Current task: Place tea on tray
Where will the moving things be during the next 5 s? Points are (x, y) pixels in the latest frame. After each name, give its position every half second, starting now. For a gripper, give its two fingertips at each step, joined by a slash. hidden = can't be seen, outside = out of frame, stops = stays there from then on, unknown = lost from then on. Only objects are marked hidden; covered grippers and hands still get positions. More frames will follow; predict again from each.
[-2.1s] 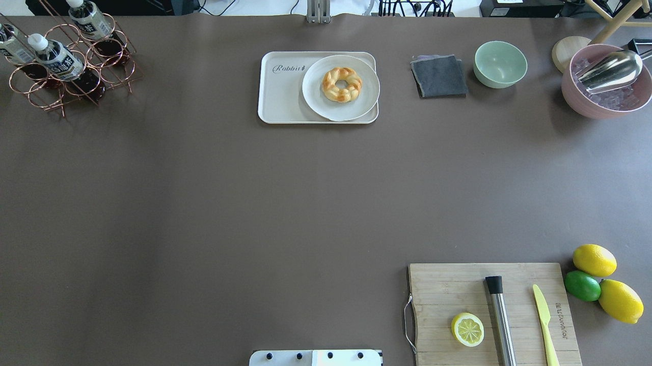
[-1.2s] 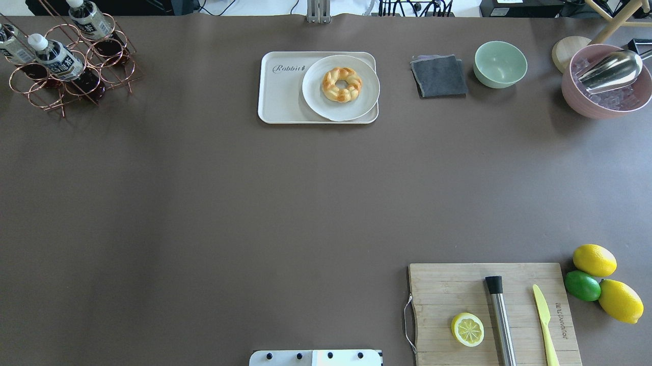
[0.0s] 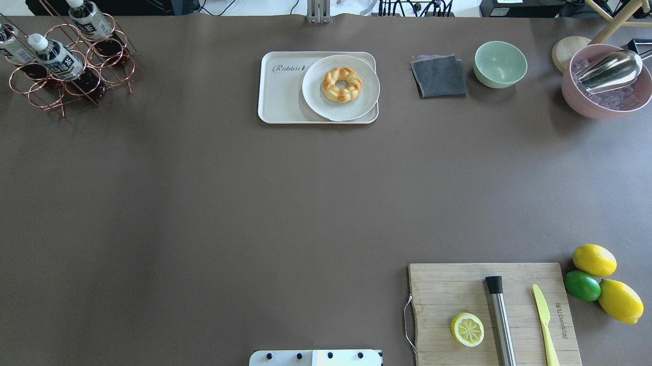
robot's left gripper: outside outside outside outside outside outside outside outside/(5, 81) (4, 58)/(45, 65) (4, 44)/(48, 54) (10, 38)/(53, 49)

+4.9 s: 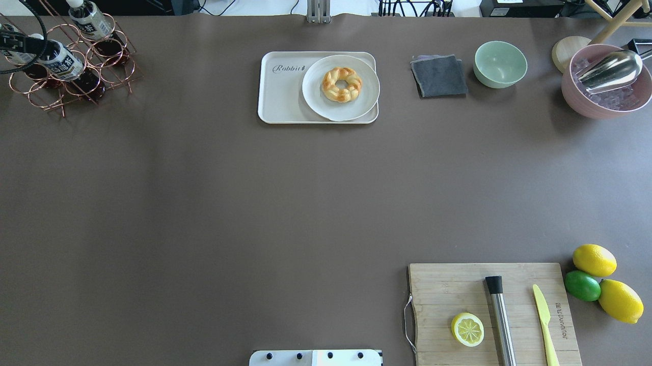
dark tea bottle with white cap: (69, 67) (69, 67) (69, 67) (69, 67) (70, 67) (70, 65) (66, 58) (49, 42) (41, 31) (54, 24) (117, 29)
robot's left gripper: (8, 40)/(51, 51) (14, 35)/(54, 45) (24, 37)/(49, 43) (25, 38)/(49, 43) (25, 40)/(48, 45) (35, 36)/(50, 39) (23, 25)/(37, 28) (2, 6)/(17, 7) outside outside outside

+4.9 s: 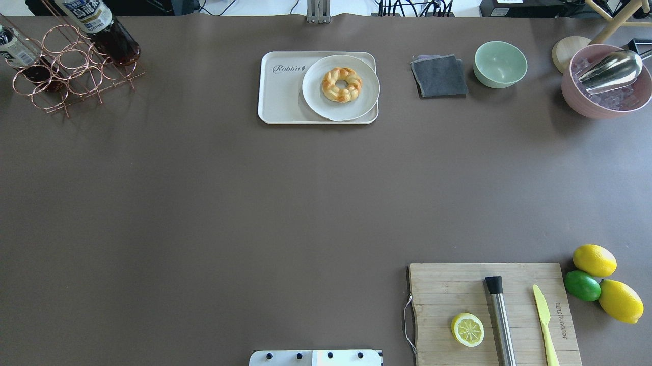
dark tea bottle with white cap: (101, 24) (206, 57) (272, 109) (289, 128) hidden hidden hidden hidden hidden hidden hidden
robot's left gripper: outside (175, 19)/(193, 18) (255, 90)/(272, 88) (288, 124)/(306, 123) (304, 149)/(321, 148) (312, 169)/(329, 167) (314, 178)/(331, 177) (310, 179)/(339, 177) (301, 179)/(349, 176) (288, 152)/(340, 151) (189, 88)/(242, 90)

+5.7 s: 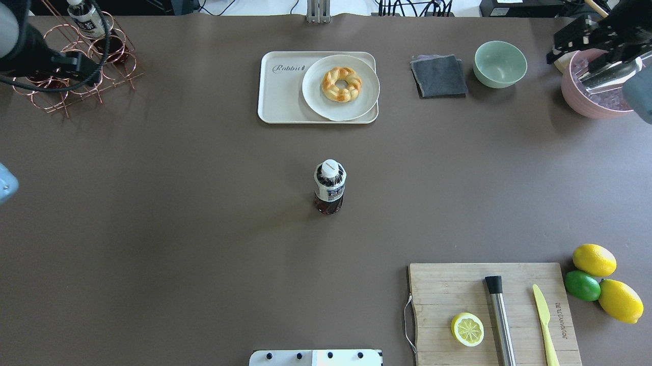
robot's left gripper: outside/(31, 84) outside outside outside outside outside stops
robot's right gripper: (512, 66)/(551, 75) (394, 103)/(435, 114) (302, 149)/(349, 162) (291, 163)/(339, 175) (300, 154)/(350, 163) (306, 151)/(355, 158) (308, 155)/(356, 160) (307, 171)/(354, 175) (310, 172)/(355, 176) (321, 175)/(343, 177) (322, 173)/(339, 174)

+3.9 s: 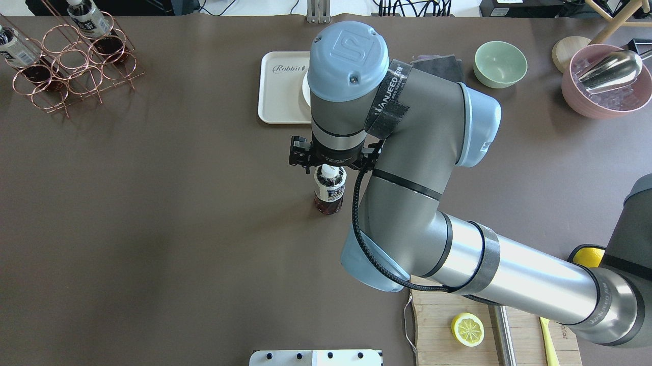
dark tea bottle with white cap: (329, 188) (330, 188) (330, 187) (330, 179) (332, 137) hidden (294, 71) (285, 66) stops
robot's right gripper: (310, 172)/(357, 176) (316, 175)/(347, 177) (321, 175)/(341, 177) (324, 161)/(341, 163) (325, 123)/(343, 126) (293, 71)/(311, 72) (275, 36)/(292, 36) (273, 42)/(289, 42) (273, 45)/(288, 45) (269, 43)/(284, 43) (268, 45)/(282, 44)

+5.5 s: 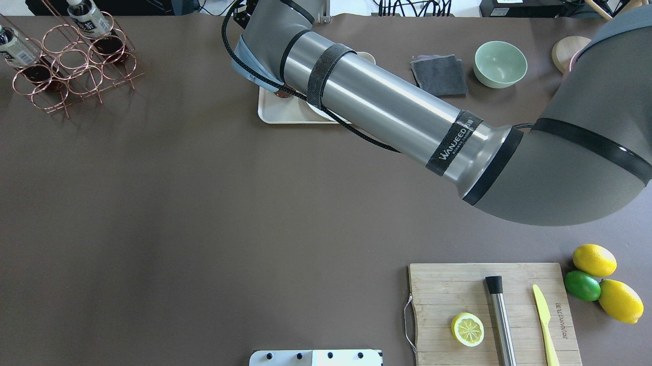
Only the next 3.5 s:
robot's right gripper: (260, 47)/(288, 45) (250, 43)/(292, 41) (239, 24)/(284, 23) (260, 37)/(311, 32) (408, 62)/(460, 49) (586, 85)/(640, 72) outside outside

